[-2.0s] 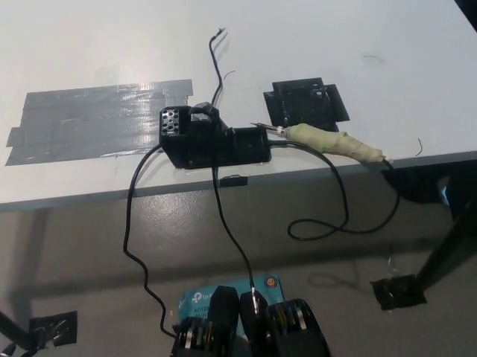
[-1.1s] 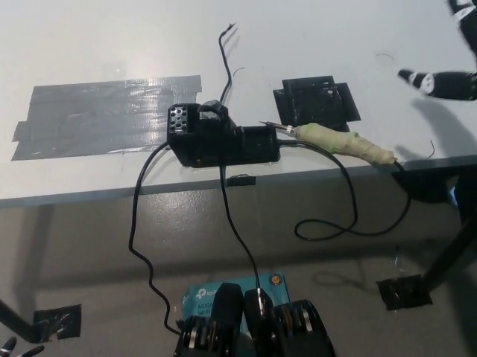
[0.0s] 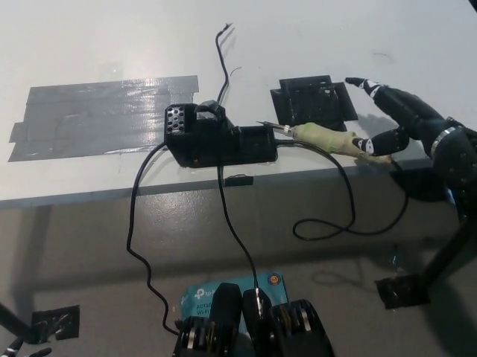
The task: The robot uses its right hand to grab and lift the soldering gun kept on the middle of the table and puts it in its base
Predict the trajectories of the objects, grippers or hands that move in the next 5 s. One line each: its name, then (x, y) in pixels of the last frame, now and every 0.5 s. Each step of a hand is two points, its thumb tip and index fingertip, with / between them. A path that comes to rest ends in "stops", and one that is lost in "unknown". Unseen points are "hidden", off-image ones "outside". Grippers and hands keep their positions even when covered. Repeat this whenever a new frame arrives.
soldering iron with yellow-green taped handle: (335, 141) (335, 141) (335, 141) (335, 141) (335, 138) (335, 138) (331, 138) (330, 136) (328, 136) (332, 129) (332, 133)
right robot hand: (353, 141)/(346, 80) (353, 143)/(344, 89) (339, 139)/(332, 91) (344, 152)/(335, 106) (351, 149)/(341, 105) (347, 159)/(344, 116) (343, 158)/(347, 123) (344, 152)/(344, 118) (343, 150)/(339, 124) (344, 143)/(338, 120) (344, 147)/(340, 125)
left robot hand: (20, 339)/(51, 350) (27, 341)/(57, 351) (35, 341)/(61, 349) (41, 338)/(64, 347) (52, 332)/(74, 345) (53, 329)/(81, 344) (61, 328)/(96, 342) (74, 315)/(110, 332) (83, 305)/(116, 327) (92, 300)/(122, 324) (101, 303)/(127, 327)

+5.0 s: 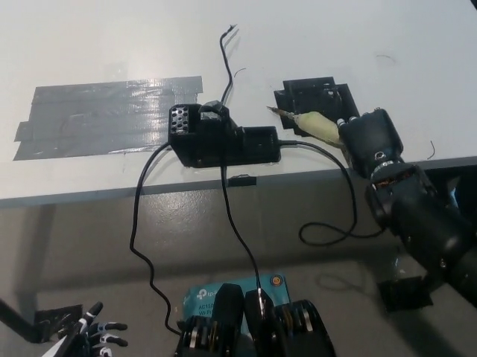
soldering iron with yellow-green taped handle: (332, 133) (357, 130) (365, 97) (338, 71) (309, 84) (301, 93) (299, 104) (299, 102) (305, 102) (326, 97) (323, 87)
right robot hand: (344, 147)/(340, 125) (372, 148)/(364, 121) (385, 118)/(371, 89) (363, 90)/(344, 60) (342, 103)/(316, 72) (334, 111)/(307, 81) (331, 118)/(302, 90) (330, 117)/(303, 86) (336, 115)/(308, 86) (356, 106)/(330, 82) (350, 95)/(326, 73)
left robot hand: (101, 303)/(127, 327) (103, 307)/(126, 331) (104, 308)/(124, 334) (104, 309)/(122, 338) (105, 307)/(121, 336) (106, 309)/(122, 337) (105, 309)/(124, 336) (104, 313)/(122, 343) (104, 315)/(123, 346) stops

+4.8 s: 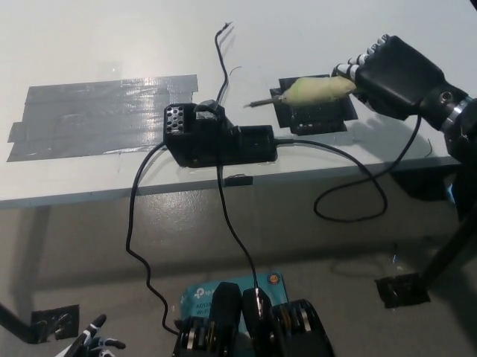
soldering iron with yellow-green taped handle: (330, 89) (311, 84) (297, 82) (291, 84) (299, 103) (300, 99) (296, 100) (293, 100) (289, 96) stops
right robot hand: (358, 96)/(333, 74) (339, 93)/(315, 71) (324, 91)/(300, 67) (318, 94)/(294, 69) (329, 115)/(303, 88) (328, 112)/(305, 85) (324, 112)/(302, 85) (321, 112)/(299, 86) (316, 106)/(294, 81) stops
left robot hand: (104, 316)/(125, 347) (105, 315)/(126, 347) (106, 313)/(128, 344) (106, 308)/(130, 339) (107, 303)/(133, 335) (107, 303)/(132, 337) (105, 300)/(136, 335) (106, 295)/(138, 333) (108, 295)/(140, 332) stops

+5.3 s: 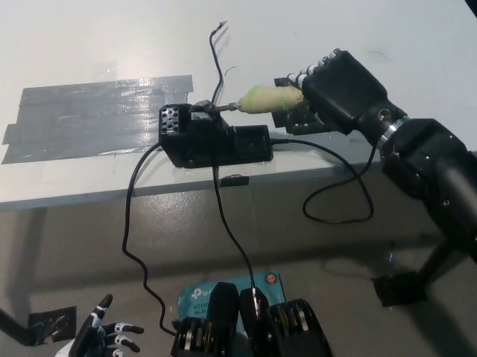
soldering iron with yellow-green taped handle: (281, 98) (274, 97) (278, 93) (278, 105) (274, 103) (258, 101) (255, 101) (247, 94) (248, 94) (251, 93) (253, 93)
right robot hand: (311, 109)/(288, 82) (303, 107)/(279, 82) (307, 105)/(284, 79) (306, 117)/(284, 91) (302, 115)/(280, 89) (286, 112)/(264, 87) (282, 112)/(260, 86) (267, 101)/(243, 77) (261, 104)/(235, 76) (239, 115)/(203, 74) (257, 114)/(213, 66)
left robot hand: (111, 295)/(143, 331) (112, 294)/(145, 329) (113, 294)/(147, 329) (116, 291)/(149, 326) (116, 288)/(150, 323) (121, 284)/(155, 320) (138, 282)/(171, 314) (140, 280)/(172, 312) (141, 279)/(173, 312) (139, 281)/(171, 316) (135, 289)/(166, 324)

